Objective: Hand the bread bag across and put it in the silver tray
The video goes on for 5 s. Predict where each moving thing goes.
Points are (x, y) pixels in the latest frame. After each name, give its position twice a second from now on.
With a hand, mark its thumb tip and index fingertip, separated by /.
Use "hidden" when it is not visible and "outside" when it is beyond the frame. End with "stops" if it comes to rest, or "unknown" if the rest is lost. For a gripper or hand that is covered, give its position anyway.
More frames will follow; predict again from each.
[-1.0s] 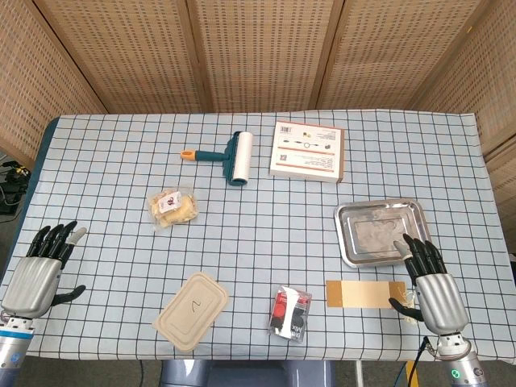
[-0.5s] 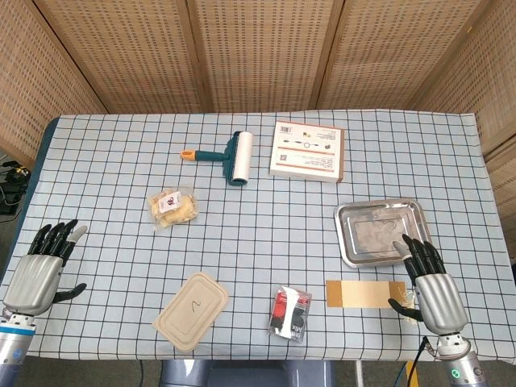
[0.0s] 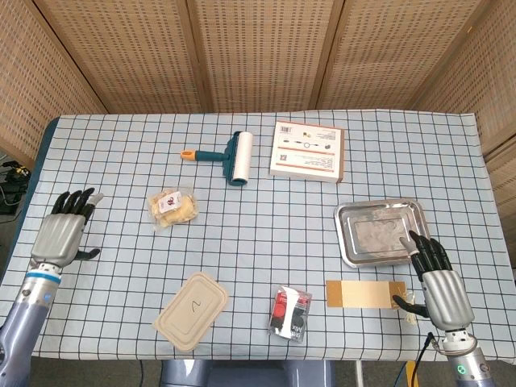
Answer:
clear bread bag: (173, 207) (173, 207) (173, 207) (184, 202) (238, 204) (280, 215) (295, 213) stops
left robot hand: (99, 251)/(102, 195) (142, 223)/(148, 174) (163, 222)/(172, 178) (177, 217)/(188, 182) (227, 219)/(241, 186) (263, 230)/(281, 186) (251, 229)/(268, 180) (160, 240)/(171, 186) (102, 266)/(99, 210) (94, 267)/(88, 208) (98, 270)/(94, 210)
right robot hand: (393, 297)/(401, 238) (396, 293)/(405, 235) (395, 293)/(405, 235) (396, 293)/(407, 234) (403, 290)/(418, 231) (409, 288)/(426, 228) (407, 288)/(423, 229) (402, 284)/(415, 226) (370, 271)/(376, 211) (318, 250)/(316, 195) (295, 236)/(297, 187)

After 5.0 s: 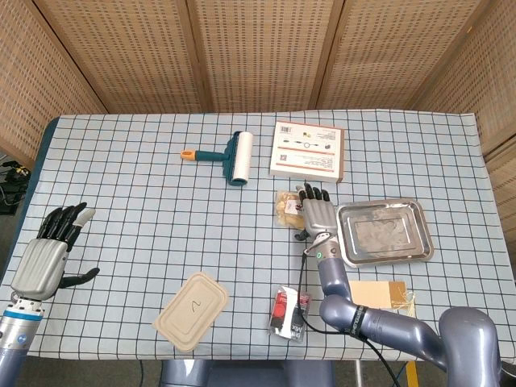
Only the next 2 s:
clear bread bag: (298, 211) (289, 219) (294, 203) (360, 212) (367, 226)
right robot hand: (295, 236)/(297, 187) (293, 239)/(294, 206) (302, 223)/(304, 188) (364, 231)/(371, 199) (382, 234)/(396, 187)

